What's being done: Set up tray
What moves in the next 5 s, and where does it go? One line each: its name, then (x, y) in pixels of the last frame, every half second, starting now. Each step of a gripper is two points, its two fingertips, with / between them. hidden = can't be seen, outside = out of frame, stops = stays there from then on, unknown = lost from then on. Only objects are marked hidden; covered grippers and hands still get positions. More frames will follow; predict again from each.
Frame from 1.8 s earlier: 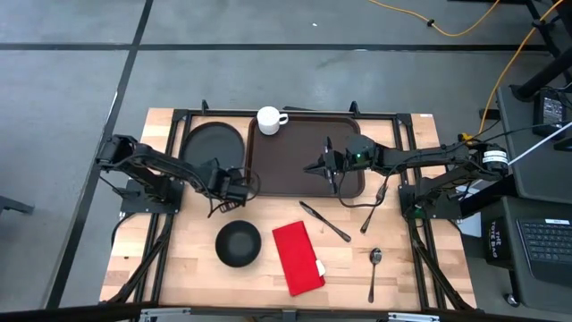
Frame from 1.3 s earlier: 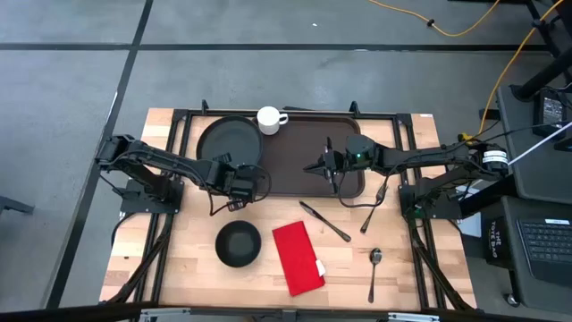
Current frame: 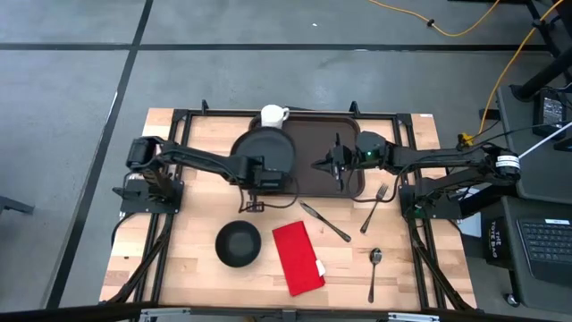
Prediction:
black plate: (263, 157) (268, 163) (274, 167) stops
robot's left gripper: (261, 185)/(261, 185) (264, 190)/(264, 190) (271, 196)/(271, 196) (271, 197)/(271, 198) (271, 197)/(271, 199) (271, 196)/(271, 201) (270, 192)/(270, 198) (270, 192)/(269, 199) (271, 191)/(270, 198) (266, 194)/(266, 202) (262, 213)/(263, 221)

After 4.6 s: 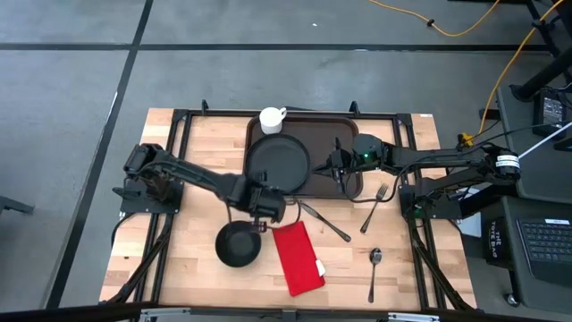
black bowl: (238, 243) (238, 243) (238, 243) (238, 243) (238, 243) (240, 241) (246, 233) (249, 216) (258, 192) (266, 174) (270, 159)
robot's left gripper: (266, 198)/(266, 206) (261, 216)/(262, 223) (263, 238)/(265, 245) (259, 246)/(263, 252) (255, 253)/(260, 259) (256, 255)/(258, 258) (255, 255)/(255, 255) (251, 240)/(251, 240) (260, 214)/(260, 214) (264, 196)/(264, 196) (267, 176)/(267, 176)
robot's right gripper: (312, 172)/(312, 171) (312, 177)/(311, 175) (312, 185)/(312, 183) (315, 195)/(315, 194) (315, 200)/(315, 199) (315, 200)/(315, 199) (315, 200)/(315, 199) (315, 200)/(315, 199) (309, 200)/(309, 199) (309, 191)/(309, 190) (308, 182)/(307, 180)

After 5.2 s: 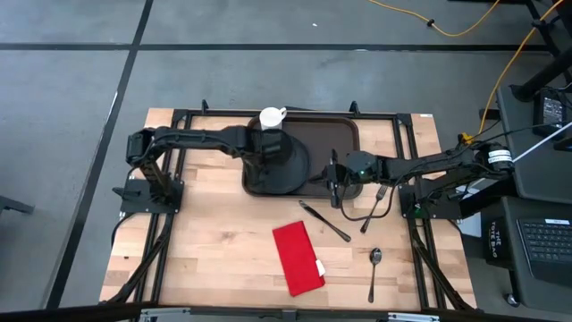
robot's left gripper: (270, 169)/(270, 169) (270, 168)/(269, 168) (274, 172)/(274, 172) (273, 173)/(273, 173) (273, 173)/(273, 173) (274, 173)/(273, 173) (277, 170)/(277, 174) (279, 165)/(278, 171) (270, 179)/(270, 179) (258, 200)/(258, 200) (253, 207)/(253, 207)
robot's right gripper: (308, 182)/(308, 181) (310, 184)/(310, 182) (310, 184)/(310, 182) (309, 183)/(309, 181) (309, 183)/(309, 181) (309, 183)/(309, 181) (309, 183)/(309, 182) (309, 183)/(309, 182) (311, 190)/(311, 188) (312, 199)/(312, 197) (311, 200)/(311, 198)

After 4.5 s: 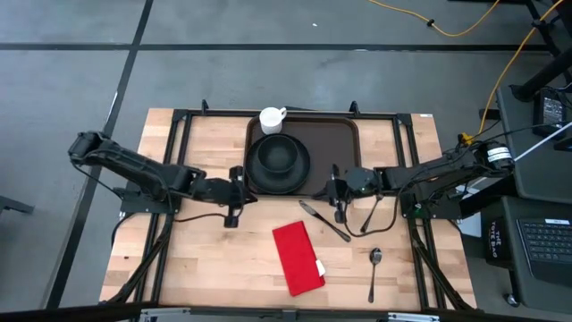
robot's right gripper: (312, 199)/(312, 197) (311, 200)/(311, 198) (312, 202)/(312, 202) (319, 211)/(318, 211) (323, 248)/(323, 248) (327, 276)/(326, 272) (336, 288)/(331, 277) (335, 292)/(327, 280) (324, 292)/(318, 281) (324, 291)/(318, 281) (321, 282)/(315, 273)

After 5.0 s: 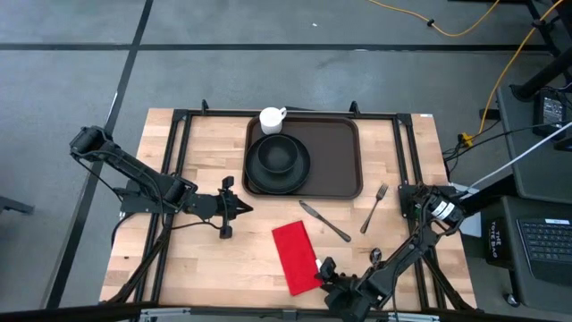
red napkin: (299, 258) (296, 255) (295, 255) (294, 250) (299, 246) (300, 246) (306, 245) (309, 246) (312, 226) (323, 198) (333, 170)
robot's right gripper: (321, 282)/(315, 273) (321, 280)/(315, 270) (320, 277)/(316, 271) (317, 272)/(317, 271) (317, 273)/(316, 272) (316, 270)/(316, 269) (320, 259)/(319, 258) (320, 249)/(320, 247) (325, 231)/(325, 230) (338, 188)/(338, 187) (352, 153)/(352, 152)

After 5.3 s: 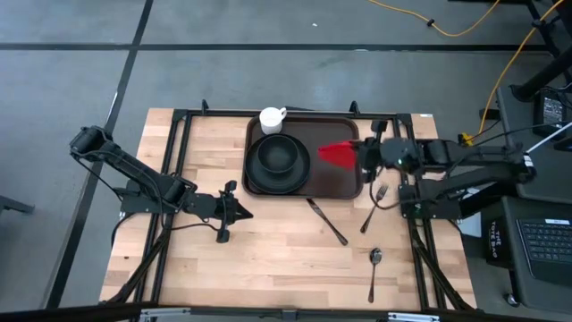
red napkin: (339, 154) (335, 136) (331, 128) (330, 123) (329, 134) (329, 141) (329, 143) (329, 144) (329, 145) (329, 147) (329, 149)
robot's left gripper: (253, 217)/(253, 217) (256, 198)/(256, 198) (255, 190)/(255, 190) (258, 180)/(258, 180) (259, 180)/(259, 180) (259, 180)/(259, 180) (259, 180)/(259, 180) (259, 180)/(259, 180) (259, 180)/(259, 180) (259, 185)/(259, 185) (260, 188)/(260, 188)
robot's right gripper: (350, 144)/(350, 143) (345, 123)/(345, 122) (339, 120)/(339, 119) (336, 114)/(336, 113) (336, 128)/(335, 127) (337, 144)/(337, 143) (337, 148)/(337, 147) (336, 149)/(336, 148) (339, 153)/(338, 148) (339, 159)/(338, 153) (340, 164)/(339, 159)

